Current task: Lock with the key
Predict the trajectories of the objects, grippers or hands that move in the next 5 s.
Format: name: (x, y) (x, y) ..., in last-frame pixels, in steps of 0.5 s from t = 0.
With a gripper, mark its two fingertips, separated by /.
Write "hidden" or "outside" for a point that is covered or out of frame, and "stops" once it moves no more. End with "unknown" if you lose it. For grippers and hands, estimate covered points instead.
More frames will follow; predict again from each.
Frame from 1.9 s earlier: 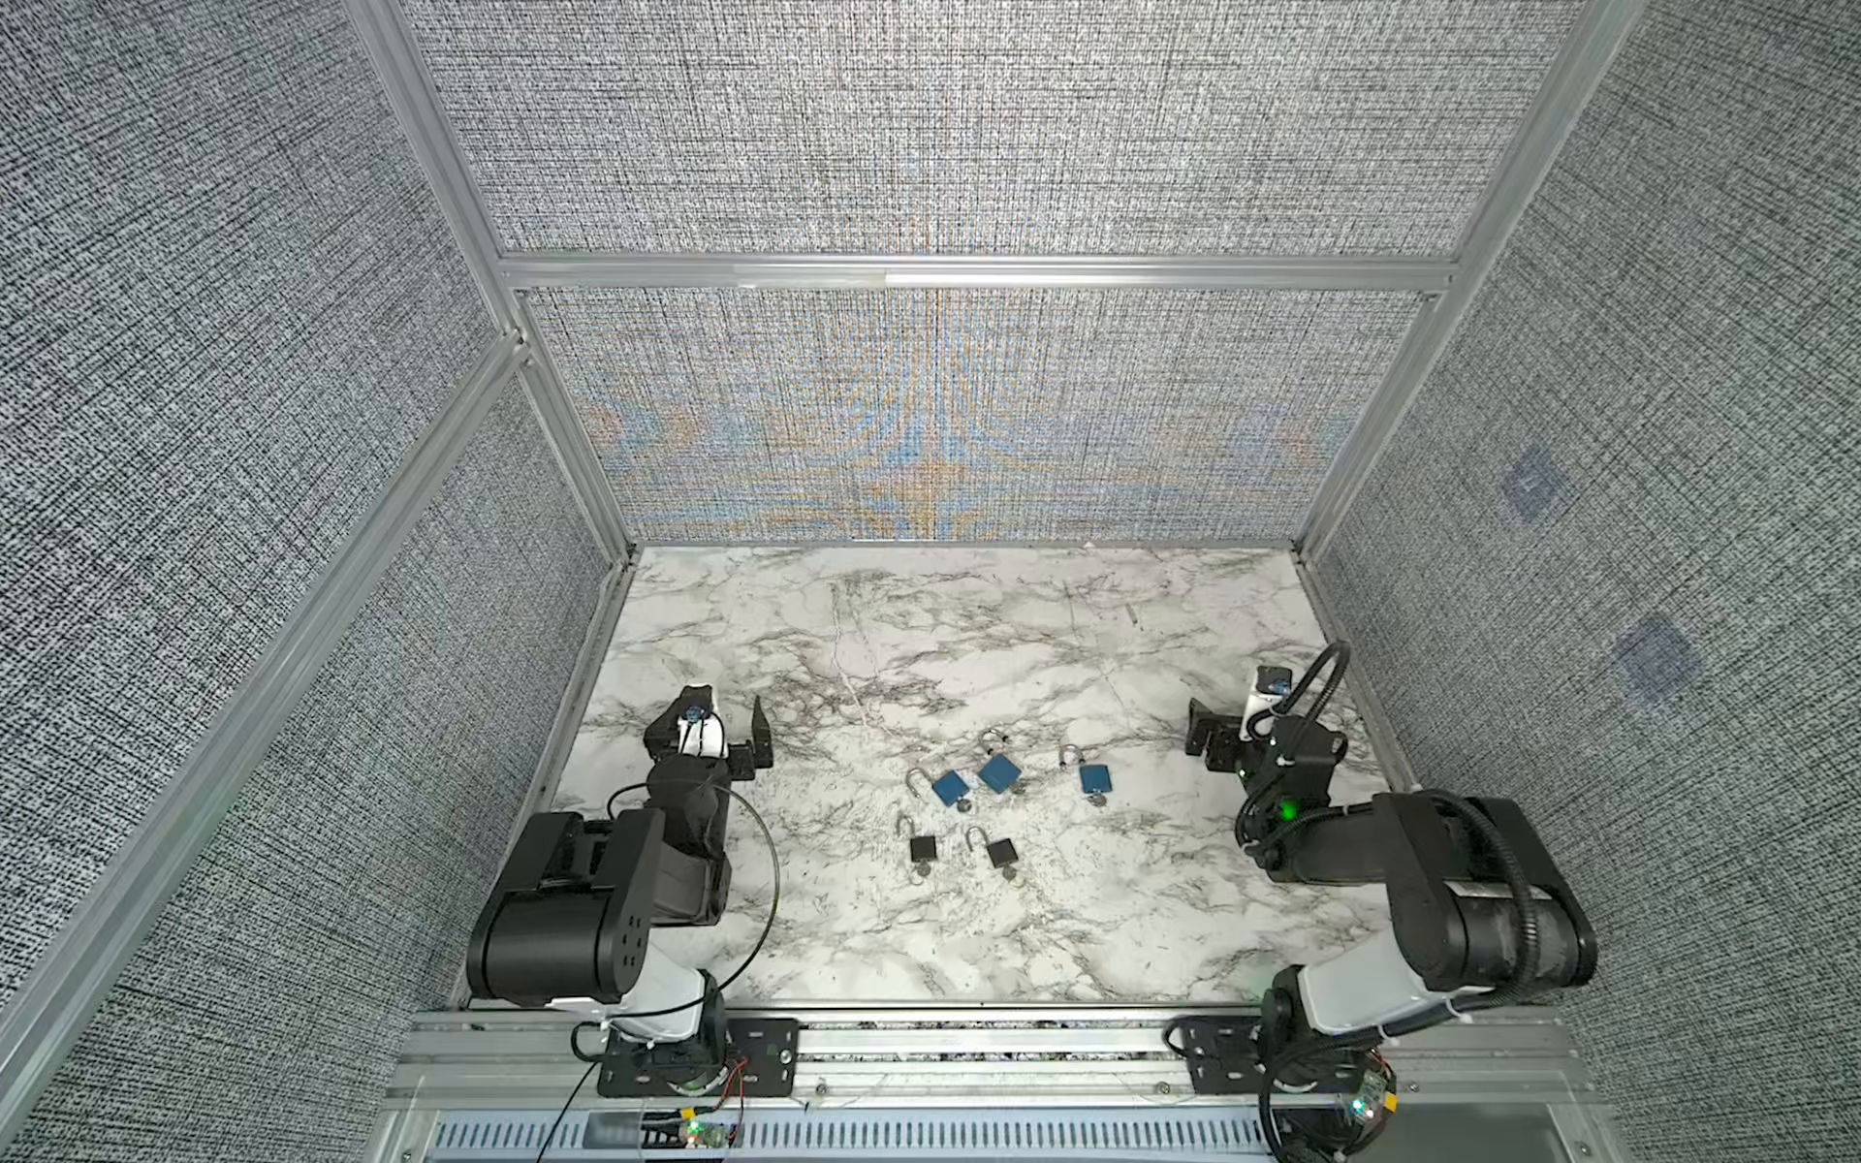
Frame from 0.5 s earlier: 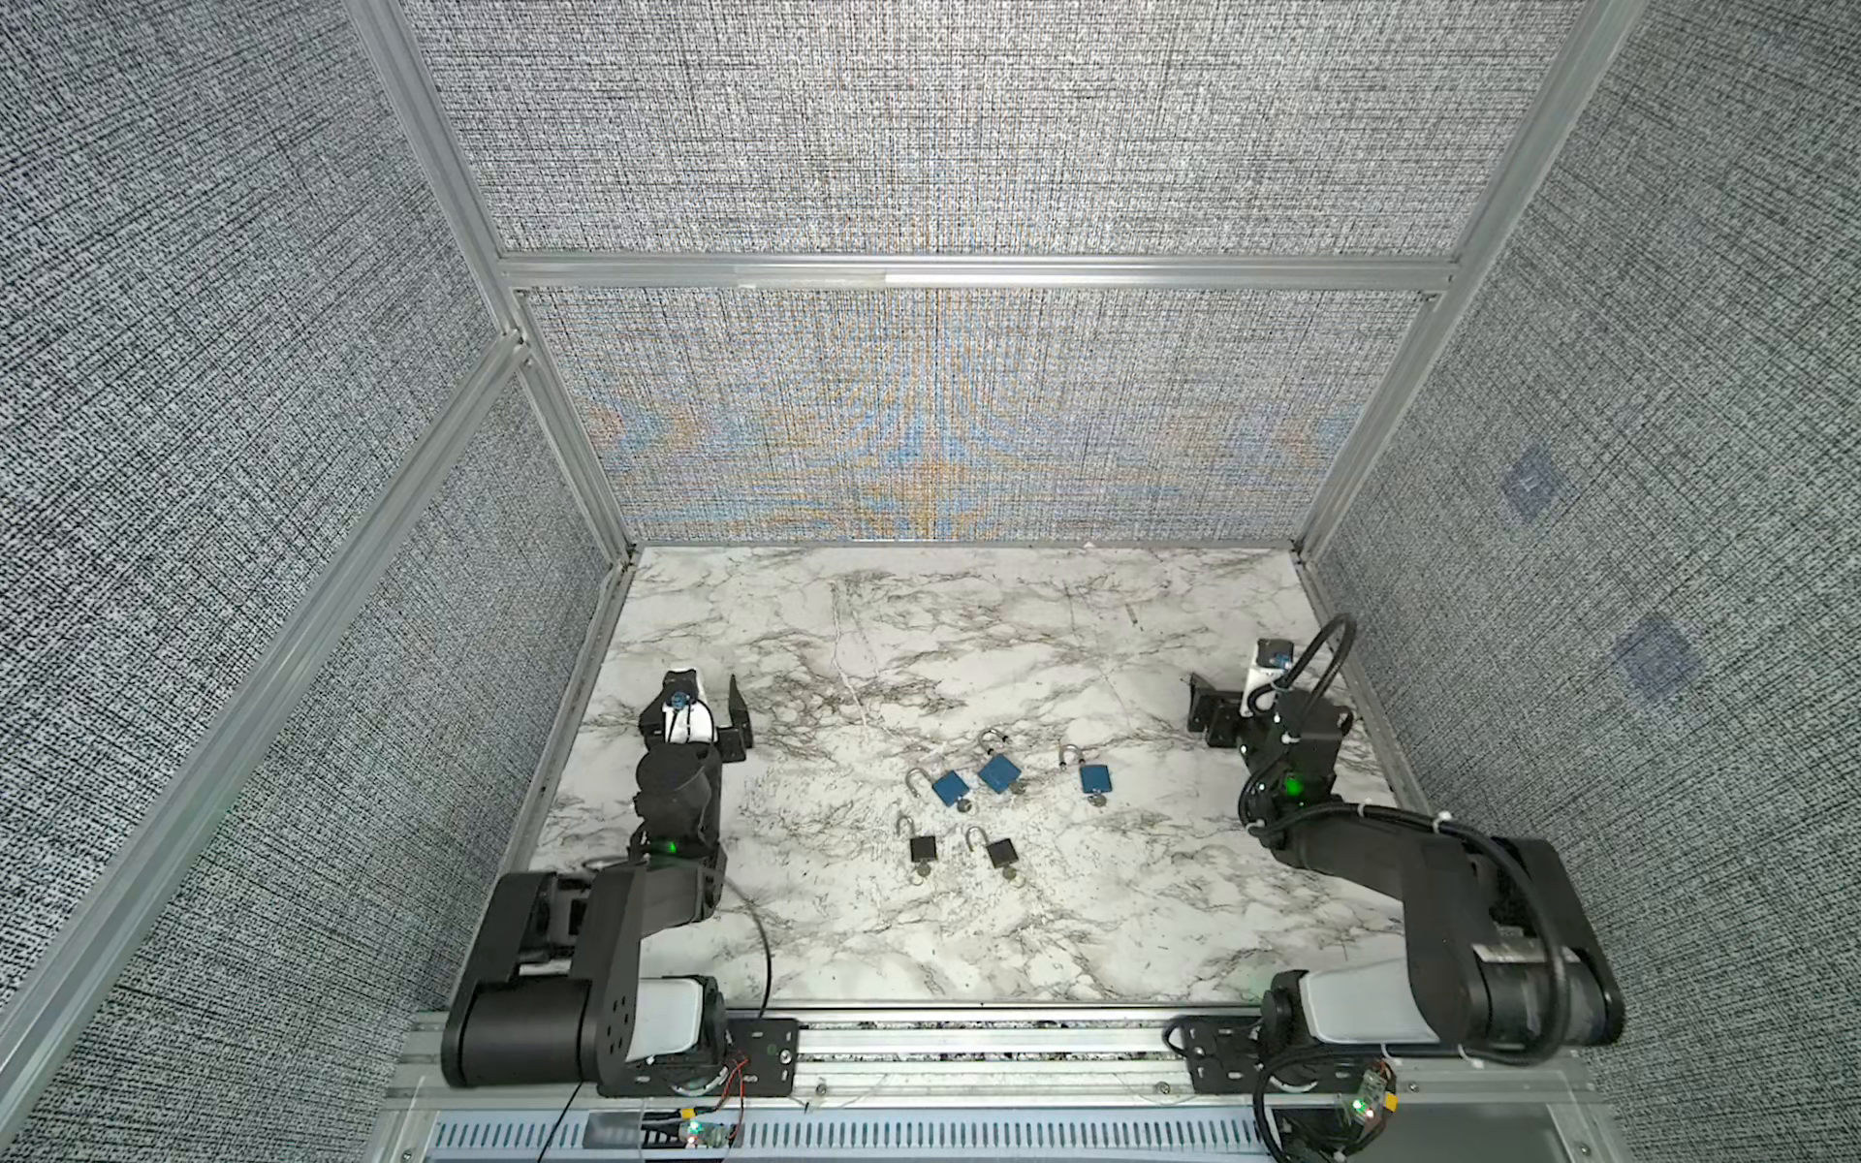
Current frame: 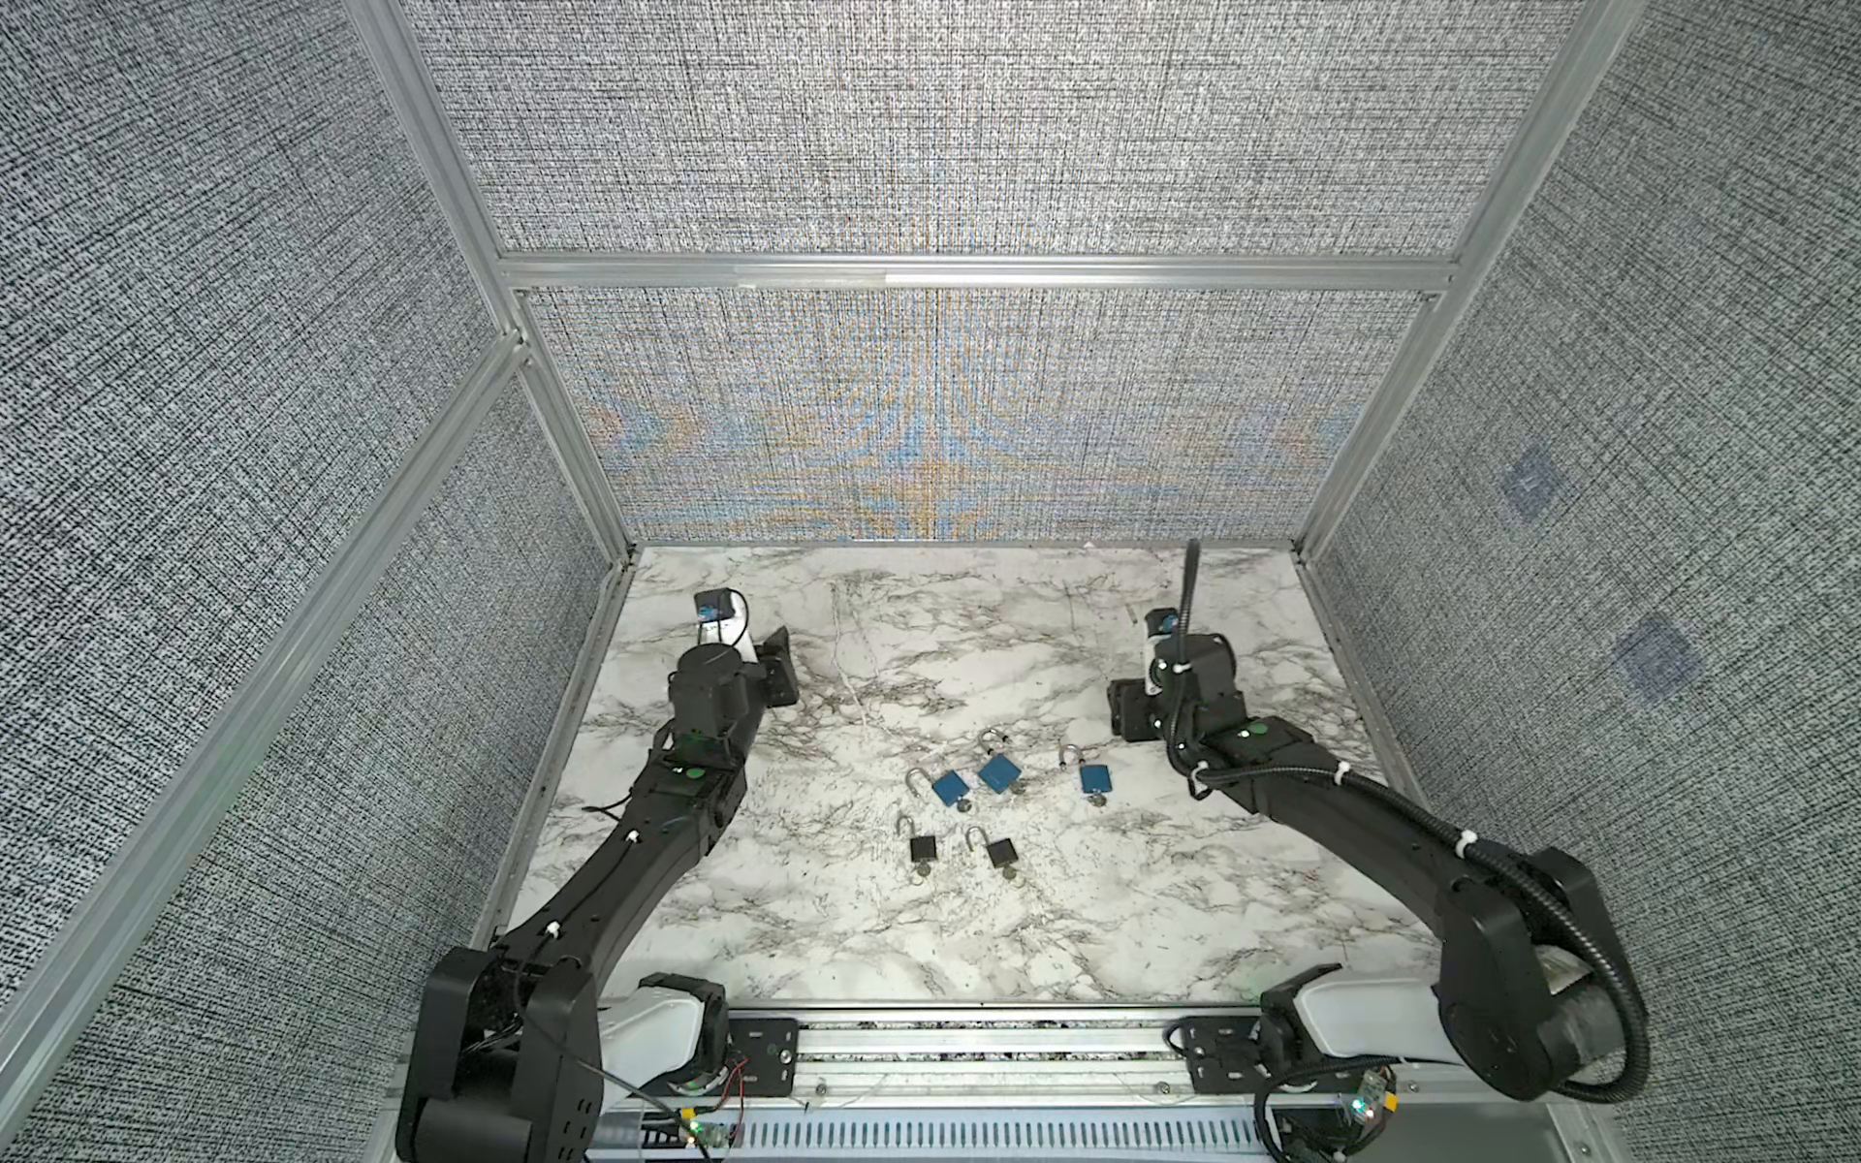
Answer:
blue padlock: (1090, 773) (1090, 773) (1090, 773) (1090, 773) (1090, 773) (1090, 762) (1081, 744) (1070, 733) stops
left gripper: (739, 631)/(785, 628) (803, 666)/(826, 663) (814, 675)/(832, 672) (818, 676)/(835, 673) (820, 677)/(837, 676) (861, 683)/(872, 685) (947, 692)/(952, 697) (1009, 701)/(1012, 707) (1033, 702)/(1036, 708) stops
right gripper: (1114, 686)/(1154, 683) (1082, 770)/(1120, 765) (1076, 779)/(1114, 773) (1078, 781)/(1112, 775) (1079, 782)/(1109, 776) (1079, 769)/(1108, 763) (1071, 750)/(1098, 744) (1061, 739)/(1088, 733) stops

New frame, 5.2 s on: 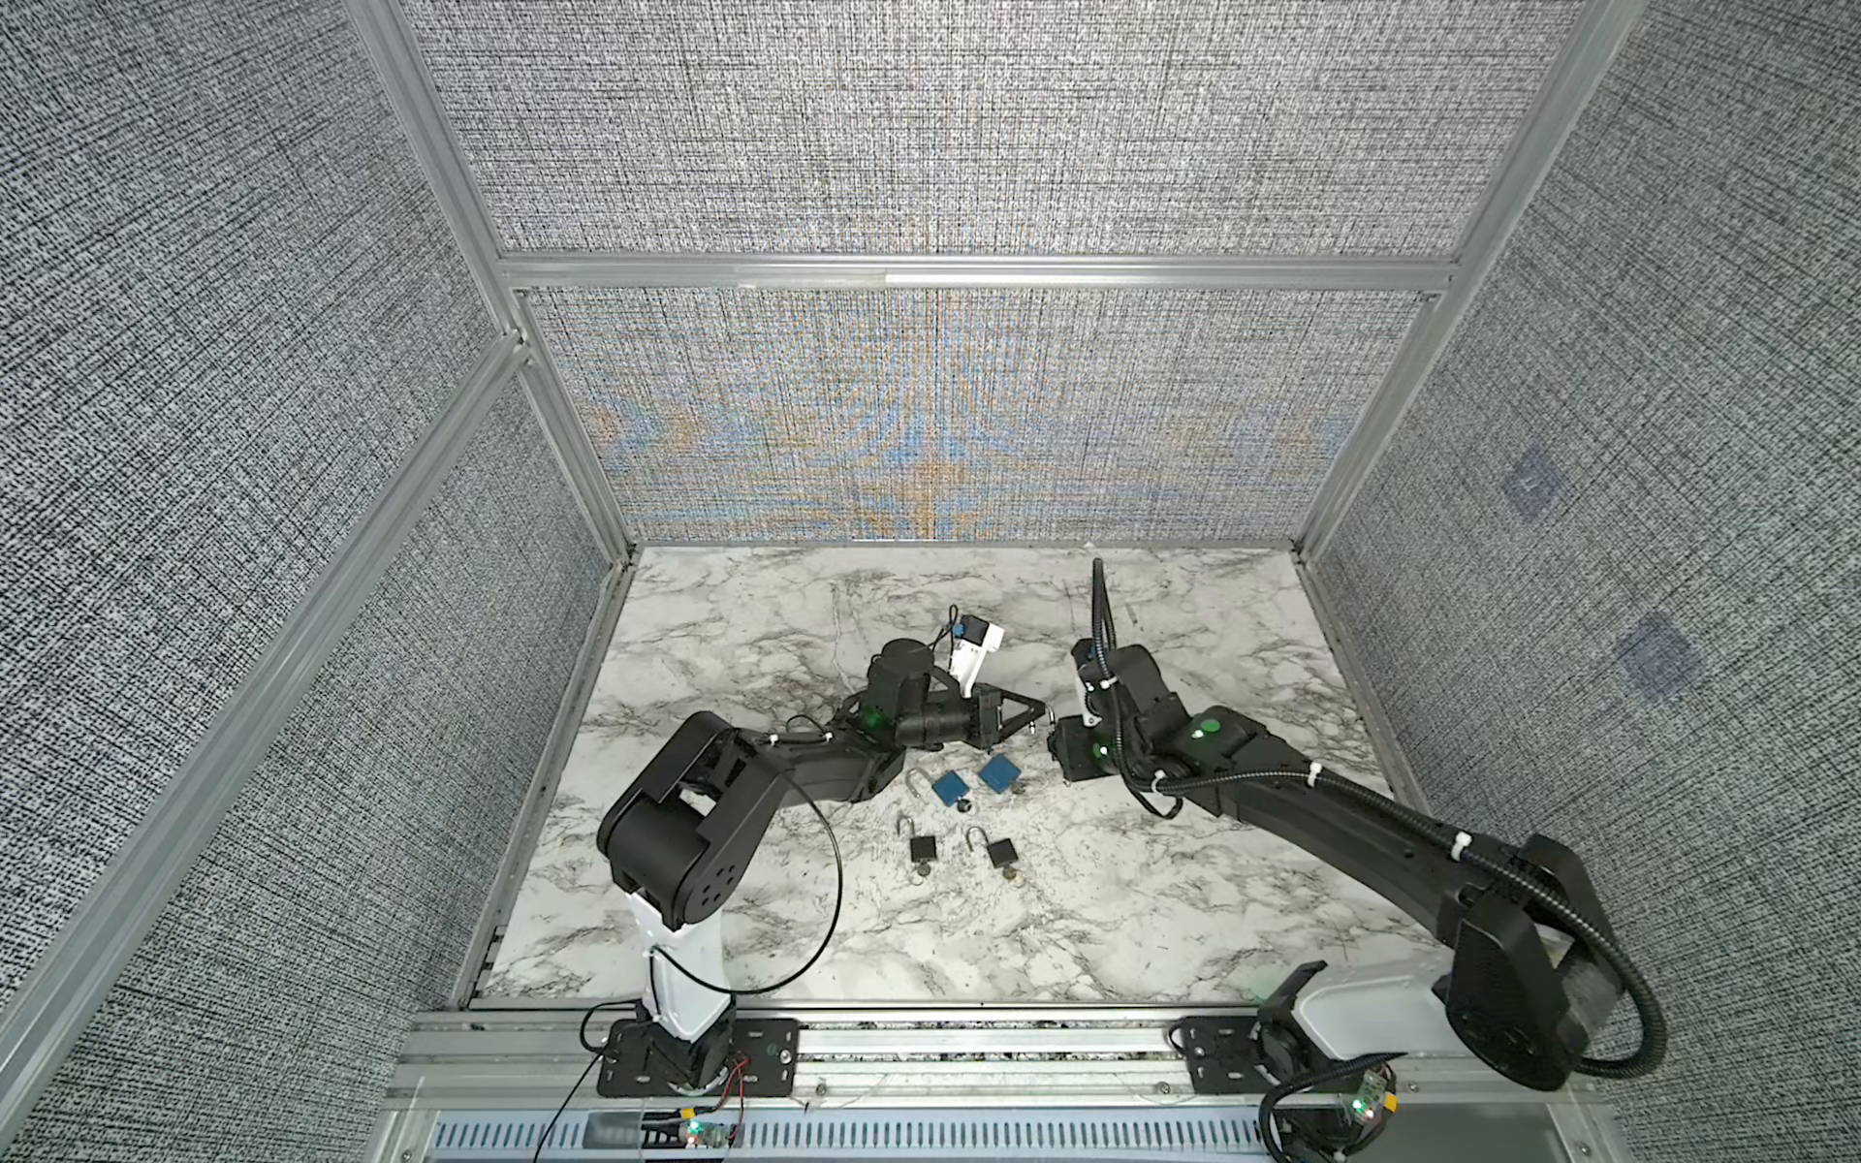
blue padlock: (1061, 733) (1047, 712) (1044, 686) (1044, 677) (1044, 678) (1046, 679) (1052, 686) (1038, 731) stops
small silver key: hidden hidden hidden hidden hidden hidden (1071, 717) (1062, 760) stops
left gripper: (1044, 701)/(1047, 707) (1032, 675)/(1035, 680) (1032, 651)/(1035, 657) (1032, 645)/(1035, 651) (1033, 645)/(1036, 651) (1028, 639)/(1030, 645) (1000, 633)/(1000, 638) (1014, 668)/(1014, 674) (1024, 695)/(1024, 701) stops
right gripper: (1053, 739)/(1076, 733) (1041, 739)/(1058, 727) (1044, 707)/(1061, 698) (1035, 695)/(1056, 686) (1036, 695)/(1056, 686) (1045, 695)/(1058, 684) (1058, 697)/(1064, 688) (1047, 743)/(1053, 734) stops

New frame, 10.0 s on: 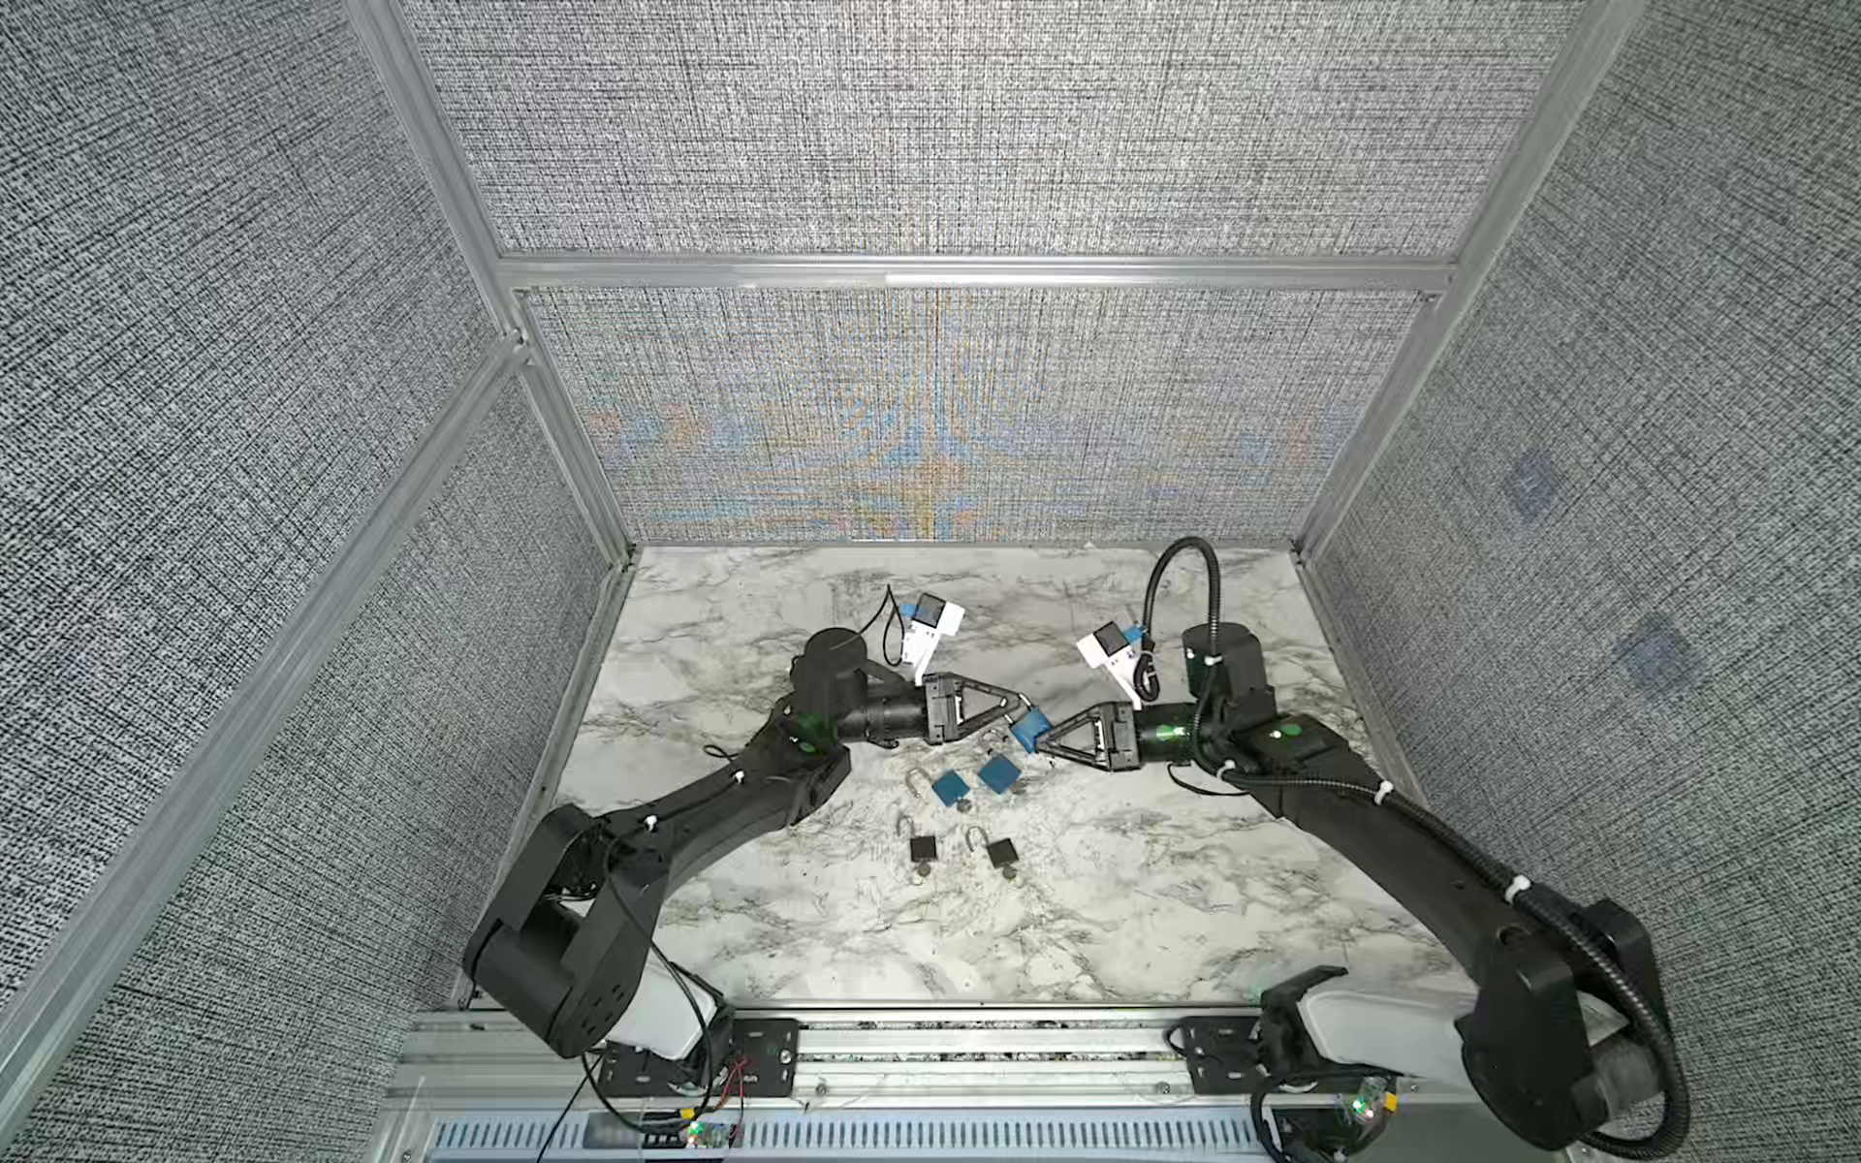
blue padlock: (1027, 724) (1027, 721) (1024, 718) (1010, 704) (1021, 699) (1056, 707) (1102, 718) stops
small silver key: (1047, 747) (1044, 744) (1041, 741) (1037, 741) (1079, 732) (1152, 715) (1175, 712) (1170, 711) (1164, 714) (1156, 713) (1146, 707)
left gripper: (1024, 698)/(1021, 707) (1018, 692)/(1018, 701) (1015, 689)/(1015, 695) (999, 678)/(999, 684) (1014, 673)/(1014, 679) (1056, 680)/(1056, 686) (1105, 692)/(1102, 698) (1112, 706)/(1106, 713) (1106, 700)/(1095, 709) (1080, 678)/(1073, 687) (1047, 657)/(1044, 666)
right gripper: (1038, 747)/(1044, 739) (1041, 750)/(1047, 741) (1041, 747)/(1044, 741) (1041, 750)/(1044, 745) (1083, 742)/(1086, 736) (1149, 724)/(1152, 718) (1175, 727)/(1178, 721) (1168, 725)/(1171, 719) (1164, 727)/(1167, 721) (1156, 725)/(1159, 719) (1146, 721)/(1149, 715)

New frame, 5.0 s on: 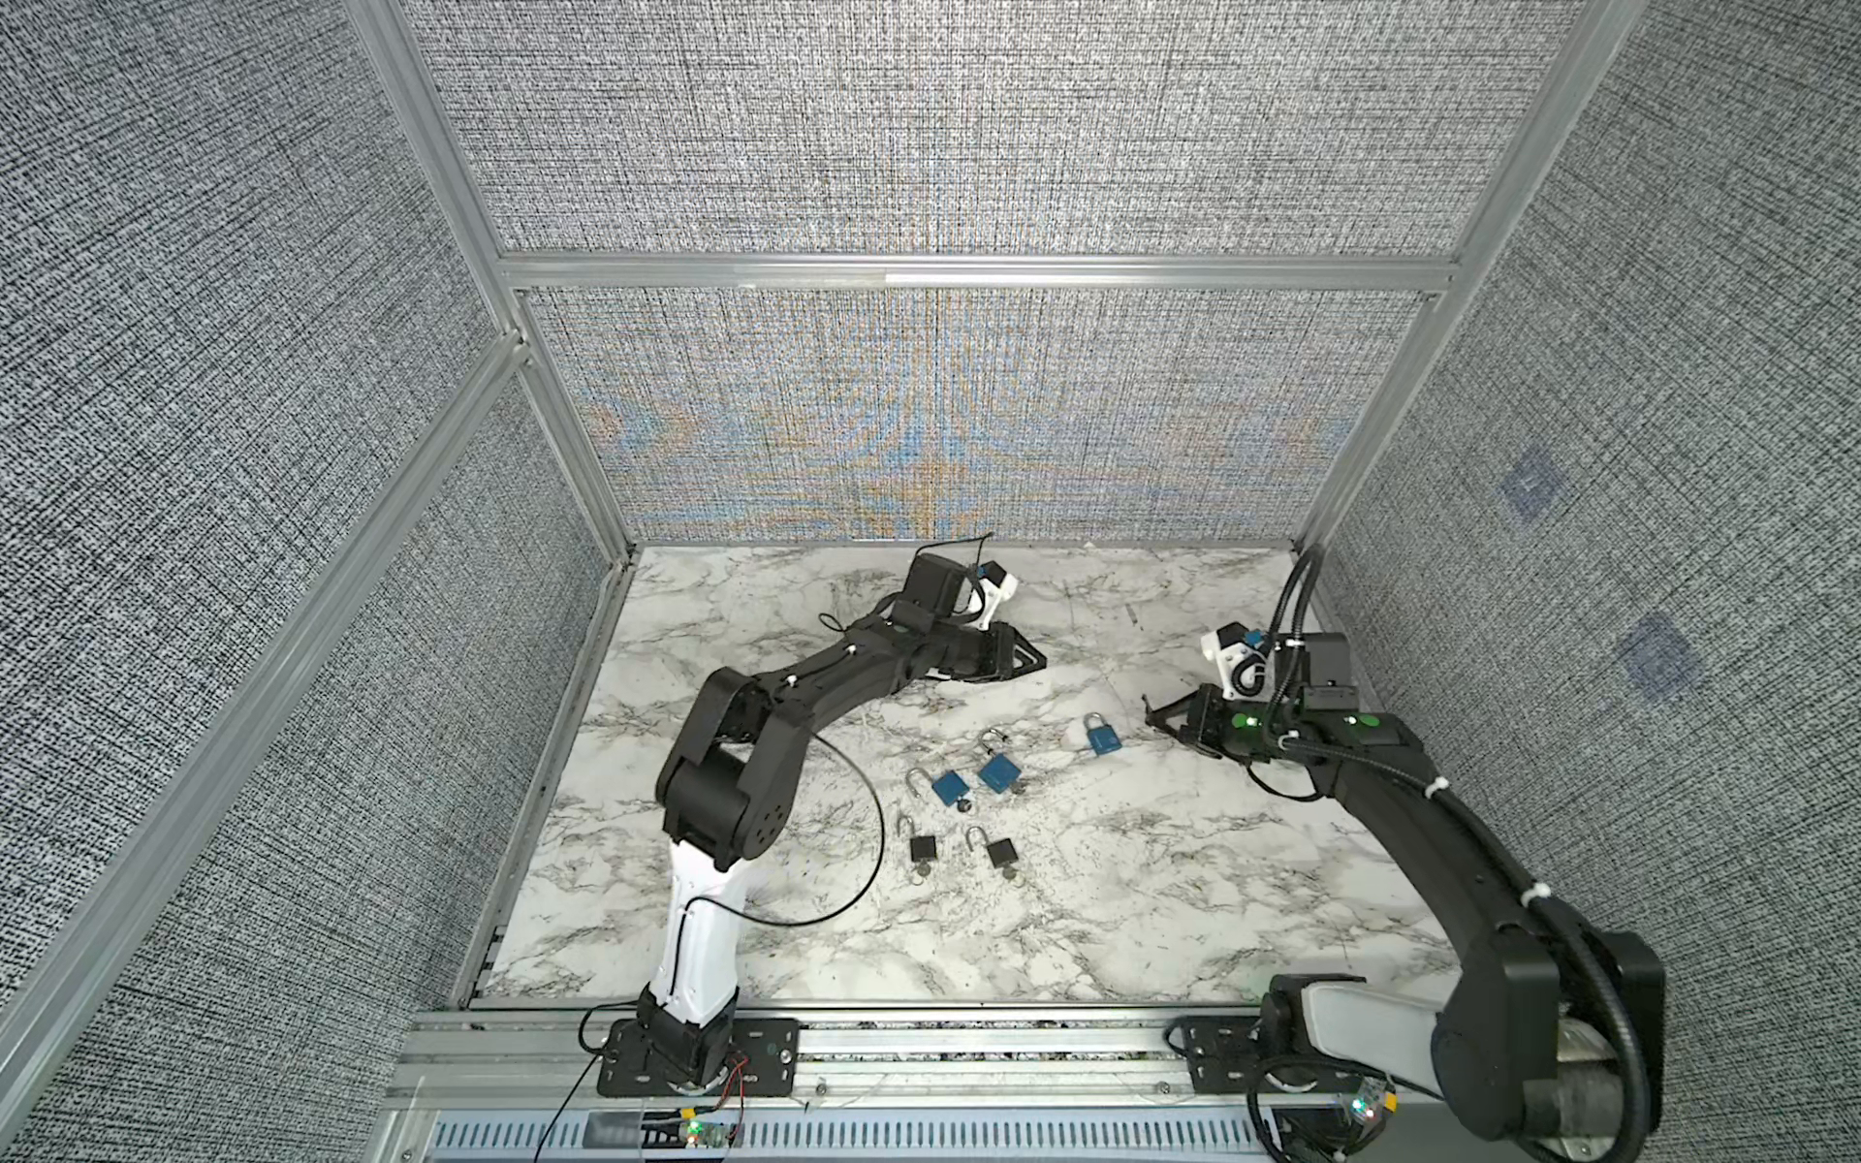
left gripper: (1047, 657)/(1044, 666) (1006, 653)/(1003, 661) (989, 657)/(986, 666) (992, 666)/(989, 675) (992, 666)/(989, 675) (989, 663)/(986, 672) (989, 665)/(986, 673) (988, 666)/(985, 675) (983, 667)/(980, 676) (978, 668)/(975, 677) (942, 687)/(939, 696)
right gripper: (1146, 721)/(1149, 715) (1132, 714)/(1135, 708) (1125, 727)/(1128, 721) (1120, 733)/(1122, 727) (1122, 730)/(1125, 715) (1122, 724)/(1131, 707) (1124, 726)/(1133, 705) (1123, 728)/(1132, 705) (1114, 733)/(1122, 709) (1104, 738)/(1113, 714) (1039, 760)/(1056, 739)

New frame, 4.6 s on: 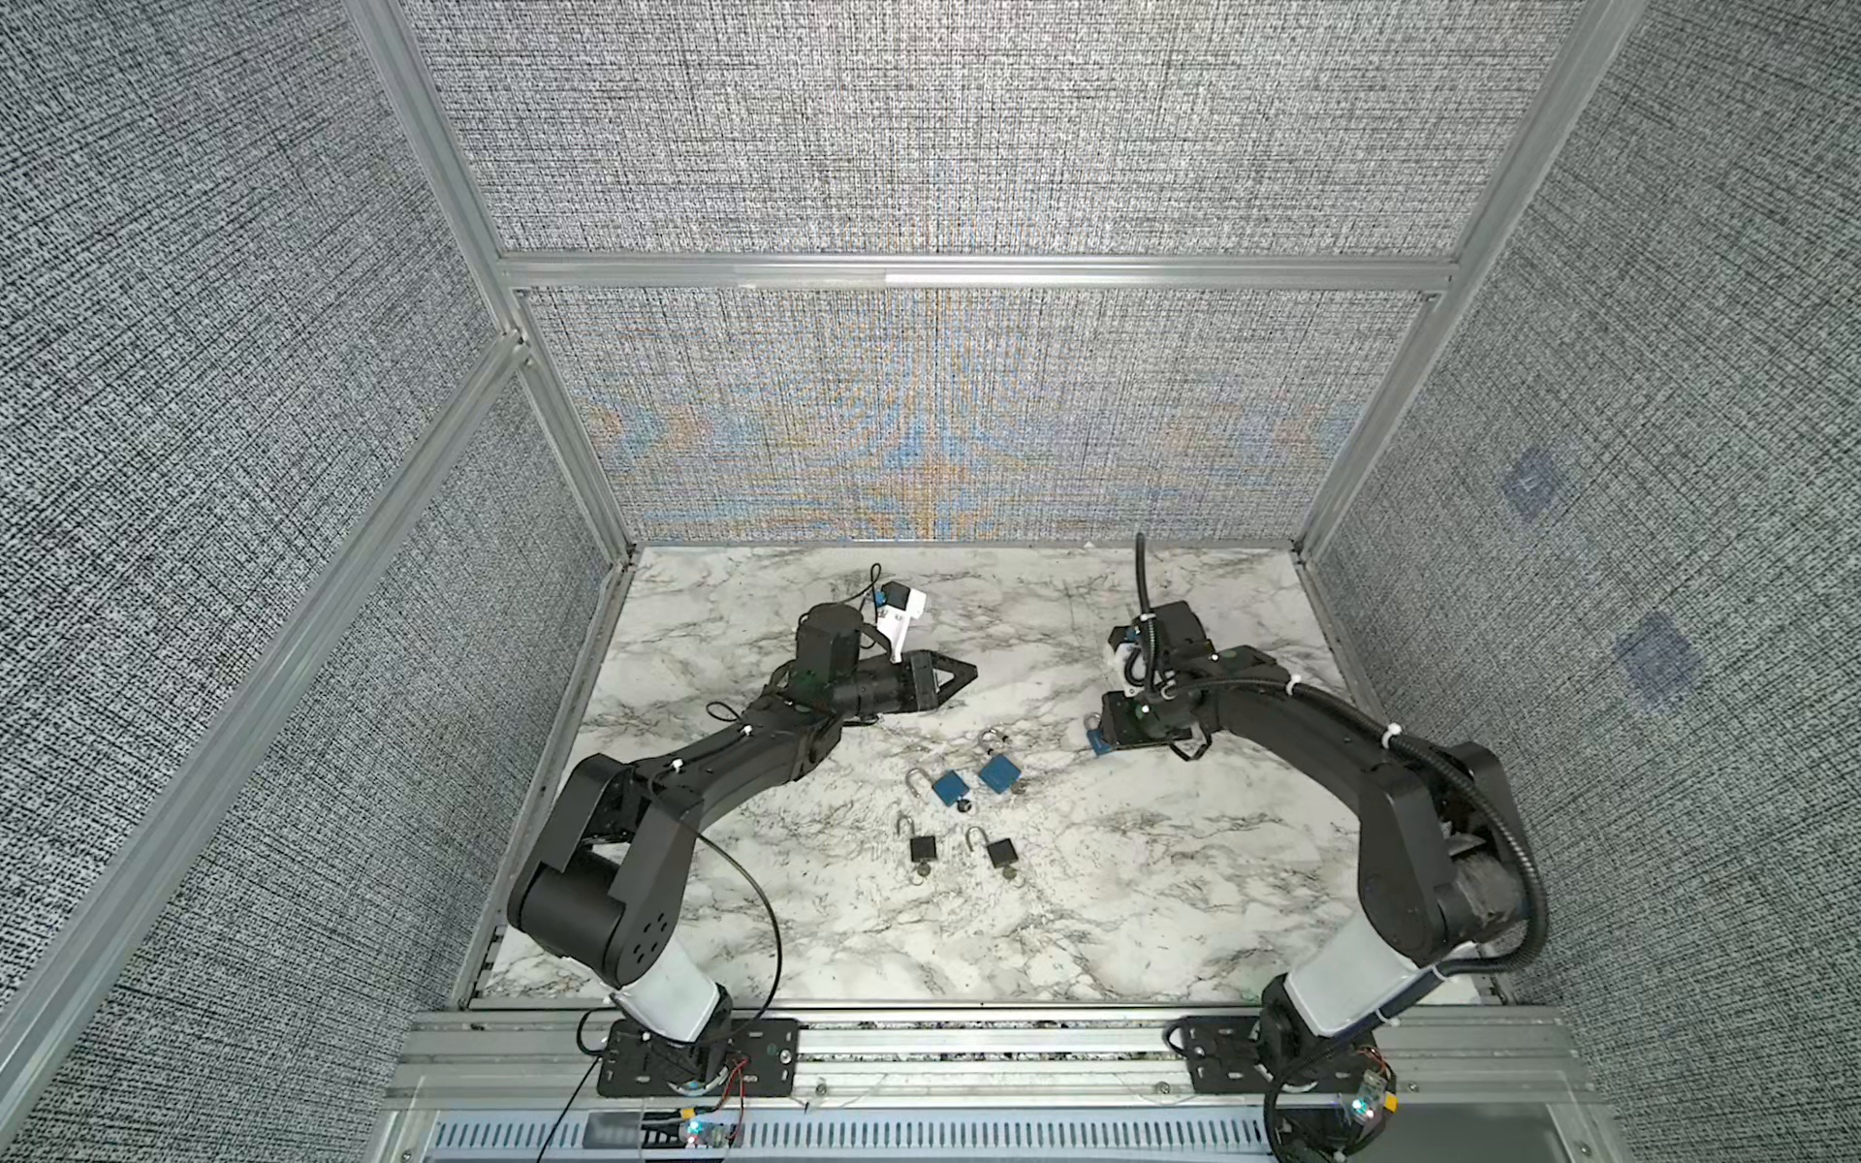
left gripper: (977, 669)/(974, 677) (933, 692)/(930, 700) (912, 703)/(909, 712) (906, 705)/(903, 714) (904, 704)/(901, 712) (920, 705)/(918, 714) (947, 707)/(944, 716) (974, 709)/(971, 718) (985, 720)/(978, 734) stops
right gripper: (1102, 739)/(1111, 715) (1023, 765)/(1042, 744) (987, 779)/(1013, 759) stops

